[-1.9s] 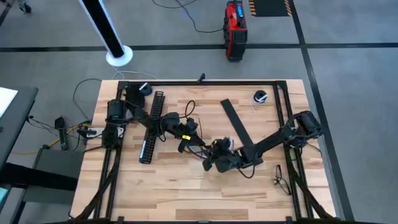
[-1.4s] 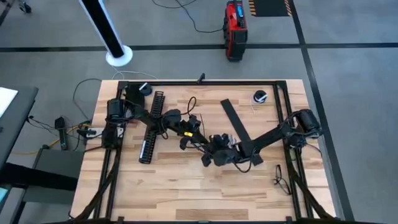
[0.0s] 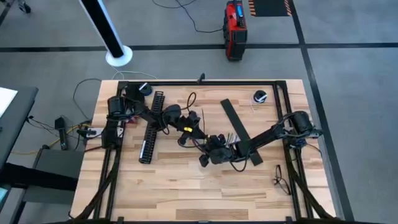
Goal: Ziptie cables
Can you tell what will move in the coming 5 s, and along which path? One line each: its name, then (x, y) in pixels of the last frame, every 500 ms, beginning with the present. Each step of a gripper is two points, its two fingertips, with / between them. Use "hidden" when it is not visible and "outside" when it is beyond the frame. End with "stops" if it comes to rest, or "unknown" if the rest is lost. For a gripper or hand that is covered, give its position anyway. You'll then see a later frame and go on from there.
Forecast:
black zip tie: (204, 129) (203, 130) (202, 133) (203, 143) (204, 155) stops
left gripper: (207, 136)/(206, 138) (207, 136)/(206, 138) (206, 137)/(203, 139) (205, 133)/(200, 136) (204, 132)/(200, 135) (204, 133)/(200, 135) (209, 120)/(206, 122) (196, 114)/(194, 116) (175, 127)/(173, 128) (166, 134)/(161, 135) (159, 140)/(152, 139)
right gripper: (201, 147)/(204, 144) (201, 148)/(204, 145) (203, 149)/(206, 146) (209, 151)/(212, 144) (215, 154)/(218, 143) (217, 154)/(219, 143) (218, 155)/(221, 145) stops

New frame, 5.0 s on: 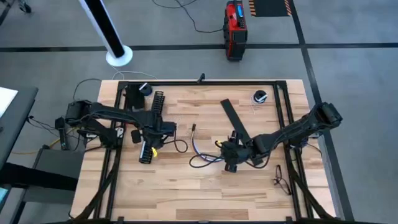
left gripper: (159, 140)/(152, 139) (155, 137)/(147, 134) (154, 135)/(146, 132) (154, 132)/(147, 130) (156, 129)/(148, 127) (154, 133)/(148, 129) (153, 136)/(147, 131) (150, 136)/(144, 131) (150, 131)/(142, 127) stops

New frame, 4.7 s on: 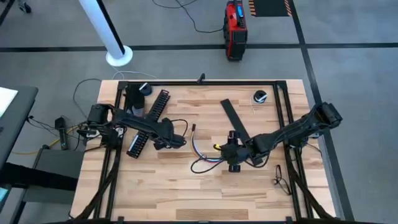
black slotted cable duct: (149, 124) (149, 124) (149, 124) (152, 127) (152, 128) (148, 127) (146, 126) (143, 124) (144, 127) (162, 131) (167, 132)
left gripper: (152, 133)/(144, 128) (150, 132)/(142, 127) (150, 131)/(141, 127) (153, 134)/(145, 130) (154, 135)/(146, 131) (150, 134)/(142, 130) (148, 133)/(139, 130) (144, 132)/(136, 128) (148, 132)/(139, 130) (165, 136)/(157, 136) (167, 136)/(160, 135)

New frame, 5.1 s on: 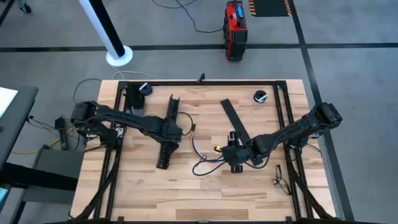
left gripper: (168, 136)/(160, 134) (170, 137)/(163, 136) (171, 134)/(163, 133) (180, 124)/(172, 123) (181, 115)/(174, 114) (172, 109)/(164, 109) (170, 122)/(165, 123) (158, 145)/(156, 147) (166, 149)/(164, 151) (175, 149)/(173, 151) (179, 149)/(178, 152)
right gripper: (220, 157)/(223, 147) (221, 158)/(224, 148) (221, 158)/(224, 148) (221, 157)/(224, 147) (221, 156)/(224, 146) (220, 155)/(224, 145) (220, 154)/(224, 144) (213, 159)/(216, 149) (208, 162)/(214, 154) (206, 161)/(214, 153) (205, 156)/(212, 150)

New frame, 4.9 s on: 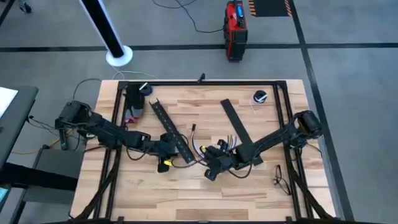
multicolored wire bundle: (211, 152) (211, 152) (211, 150) (210, 149) (198, 136) (190, 137) (188, 145) (187, 151) (188, 154) (194, 155) (207, 156)
black zip tie: (204, 156) (204, 156) (205, 147) (206, 139) (201, 119) (197, 113) (197, 118) (197, 122) (198, 124) (201, 126) (211, 127)
left gripper: (180, 147)/(178, 150) (176, 157)/(175, 159) (172, 151)/(171, 153) (169, 145)/(167, 147) (167, 144)/(166, 145) (168, 140)/(167, 143) (169, 136)/(169, 143) (171, 133)/(171, 144) (172, 128)/(172, 135) (170, 126)/(169, 130) (170, 129)/(167, 132)
right gripper: (205, 156)/(213, 149) (206, 157)/(211, 154) (206, 155)/(209, 152) (205, 153)/(207, 151) (193, 142)/(195, 139) (186, 141)/(188, 139) (185, 148)/(187, 146) (184, 154)/(186, 152) (186, 157)/(188, 155) (191, 158)/(193, 156) (204, 159)/(206, 157)

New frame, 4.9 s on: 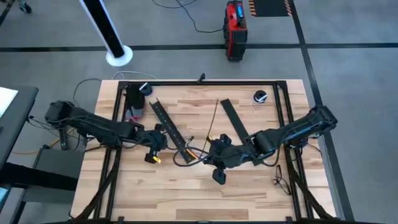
black slotted cable duct: (172, 131) (175, 131) (184, 126) (187, 124) (185, 125) (181, 130) (179, 139) (178, 146) (178, 146) (178, 144) (179, 142)
multicolored wire bundle: (205, 156) (214, 157) (215, 155) (216, 155) (214, 152) (214, 155) stops
black zip tie: (210, 128) (213, 127) (217, 133) (220, 129) (219, 123) (220, 126) (221, 128) stops
left gripper: (167, 128)/(164, 130) (182, 137)/(179, 139) (195, 128)/(192, 130) (185, 115)/(182, 116) (175, 105)/(172, 107) (174, 115)/(170, 117) (178, 122)/(175, 125) (171, 131)/(167, 134) (154, 140)/(150, 143) (155, 140)/(151, 145) (155, 141)/(153, 146)
right gripper: (203, 159)/(205, 157) (208, 159)/(210, 157) (211, 159)/(213, 157) (212, 159)/(214, 157) (211, 156)/(212, 153) (211, 158)/(213, 156) (213, 161)/(215, 159) stops

